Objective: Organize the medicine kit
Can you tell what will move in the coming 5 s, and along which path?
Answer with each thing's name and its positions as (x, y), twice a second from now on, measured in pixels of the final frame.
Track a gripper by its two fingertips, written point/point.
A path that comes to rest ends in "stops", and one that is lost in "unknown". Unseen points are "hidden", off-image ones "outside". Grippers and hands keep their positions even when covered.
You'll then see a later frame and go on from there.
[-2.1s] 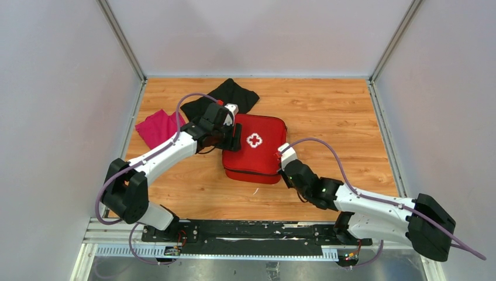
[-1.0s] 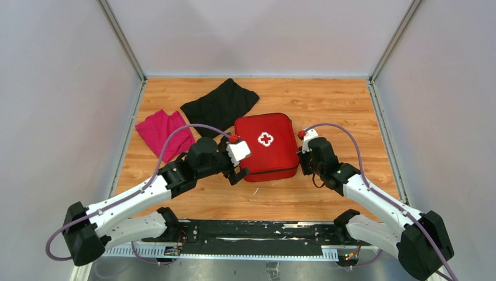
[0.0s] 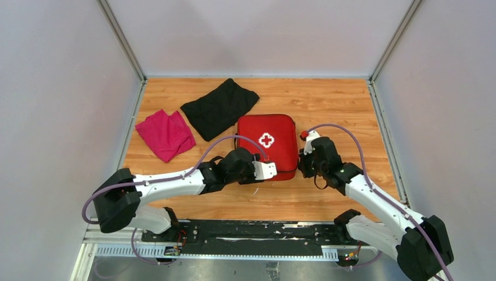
red first aid kit: (267, 147) (275, 149) (282, 152) (283, 153) (283, 154) (282, 152) (287, 147) (292, 138) (288, 133) stops
robot's left gripper: (253, 161)/(255, 173) (256, 163)/(257, 169) (256, 163)/(257, 168) (255, 162)/(256, 167) (253, 162)/(255, 167) (252, 161)/(254, 167) (239, 153)/(253, 173) (241, 119)/(261, 129) (256, 111)/(273, 119) (255, 106)/(271, 113) (259, 93)/(274, 100)
robot's right gripper: (300, 167)/(300, 167) (302, 175)/(302, 175) (301, 186)/(301, 186) (293, 194)/(293, 194) (286, 194)/(286, 194) (276, 185)/(276, 185) (307, 178)/(307, 178) (321, 157)/(321, 157) (314, 153)/(314, 153) (310, 154)/(310, 154) (310, 154)/(310, 154)

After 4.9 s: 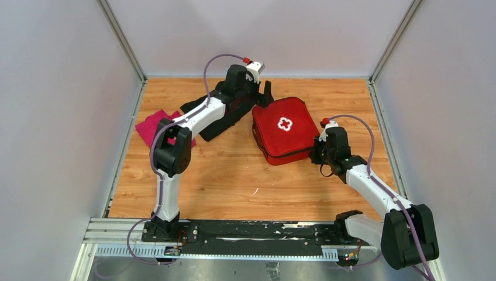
red first aid kit: (285, 131) (285, 132) (280, 139) (262, 153) (255, 155) (253, 155) (253, 155) (253, 155) (253, 155) (257, 155) (259, 155)
robot's left gripper: (256, 93)/(273, 100) (261, 108)/(274, 113) (253, 118)/(265, 122) (229, 144)/(244, 150) (219, 137)/(238, 151) (207, 123)/(230, 139) (250, 157)/(265, 179) (257, 168)/(268, 188) (258, 172)/(269, 190) (263, 174)/(271, 186) (265, 174)/(273, 186)
robot's right gripper: (310, 154)/(310, 154) (309, 155)/(309, 155) (308, 156)/(308, 156) (297, 157)/(297, 157) (290, 157)/(290, 157) (290, 157)/(290, 157) (290, 157)/(290, 157) (290, 157)/(290, 157) (292, 159)/(292, 159) (294, 163)/(294, 163) (290, 177)/(290, 177)

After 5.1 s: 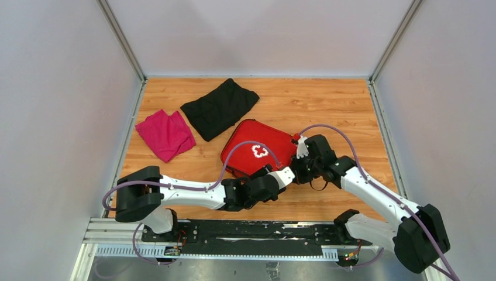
red first aid kit: (259, 155) (259, 155) (260, 155) (265, 153) (268, 148) (266, 148) (262, 149) (248, 153) stops
robot's left gripper: (265, 174)/(273, 186) (265, 175)/(273, 186) (264, 173)/(273, 186) (245, 150)/(261, 164) (224, 138)/(242, 141) (231, 137)/(239, 136) (230, 142)/(231, 142) (210, 160)/(220, 159) (232, 167)/(249, 180) (241, 166)/(254, 179) (246, 169)/(248, 171)
robot's right gripper: (289, 180)/(289, 180) (280, 191)/(280, 191) (278, 191)/(278, 191) (296, 178)/(296, 178) (300, 168)/(300, 168) (298, 168)/(298, 168) (297, 165)/(297, 165) (288, 152)/(288, 152) stops

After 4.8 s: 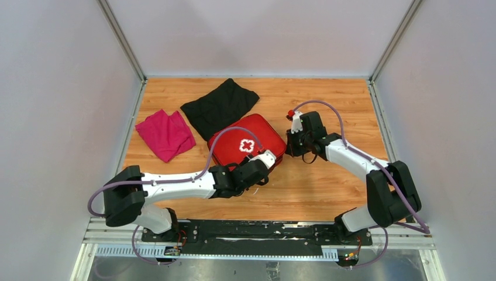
red first aid kit: (246, 151) (257, 149) (259, 149) (259, 148) (259, 150) (271, 154) (278, 156) (275, 155) (264, 153) (251, 151) (248, 151)
robot's left gripper: (244, 168)/(250, 174) (248, 169)/(249, 169) (250, 170)/(250, 170) (252, 168)/(253, 169) (247, 166)/(256, 172) (224, 148)/(242, 153) (240, 147)/(255, 150) (246, 152)/(258, 156) (235, 165)/(247, 169) (221, 150)/(241, 160) (244, 168)/(253, 190)
robot's right gripper: (286, 152)/(286, 152) (294, 163)/(294, 163) (288, 175)/(288, 175) (267, 174)/(267, 174) (258, 177)/(258, 177) (285, 179)/(285, 179) (305, 176)/(305, 176) (305, 174)/(305, 174) (293, 160)/(293, 160) (278, 153)/(278, 153) (277, 154)/(277, 154)

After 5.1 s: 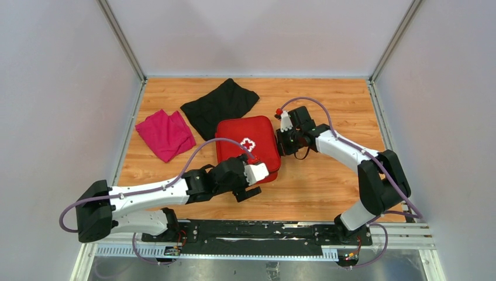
red first aid kit: (248, 151) (247, 151) (251, 150) (256, 151) (262, 152) (267, 151) (273, 149) (279, 143) (277, 141) (268, 144) (260, 147)
robot's left gripper: (244, 167)/(253, 189) (241, 164)/(248, 177) (243, 166)/(248, 175) (246, 167)/(251, 175) (248, 167)/(252, 175) (251, 167)/(259, 181) (250, 157)/(264, 179) (233, 126)/(253, 137) (238, 114)/(255, 120) (239, 122)/(254, 128) (219, 136)/(237, 143)
robot's right gripper: (277, 154)/(277, 154) (276, 155)/(276, 155) (282, 165)/(282, 165) (287, 179)/(287, 179) (279, 189)/(279, 189) (271, 188)/(271, 188) (297, 176)/(297, 176) (316, 160)/(316, 160) (306, 151)/(306, 151) (301, 149)/(301, 149) (294, 147)/(294, 147)

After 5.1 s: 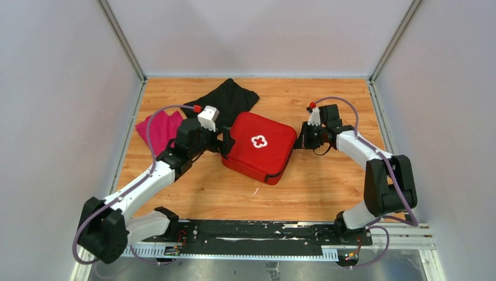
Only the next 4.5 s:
robot's left gripper: (216, 134)/(235, 141) (242, 153)/(253, 173) (249, 164)/(254, 182) (250, 159)/(254, 172) (251, 160)/(255, 170) (252, 160)/(256, 169) (252, 161)/(256, 169) (251, 160)/(254, 168) (251, 159)/(255, 167) (247, 154)/(256, 170)
robot's right gripper: (294, 147)/(294, 147) (294, 147)/(294, 147) (294, 147)/(294, 147) (294, 147)/(294, 147) (295, 153)/(295, 153) (284, 175)/(284, 175) (271, 183)/(271, 183) (264, 182)/(264, 182) (258, 185)/(261, 185) (269, 181)/(276, 180)

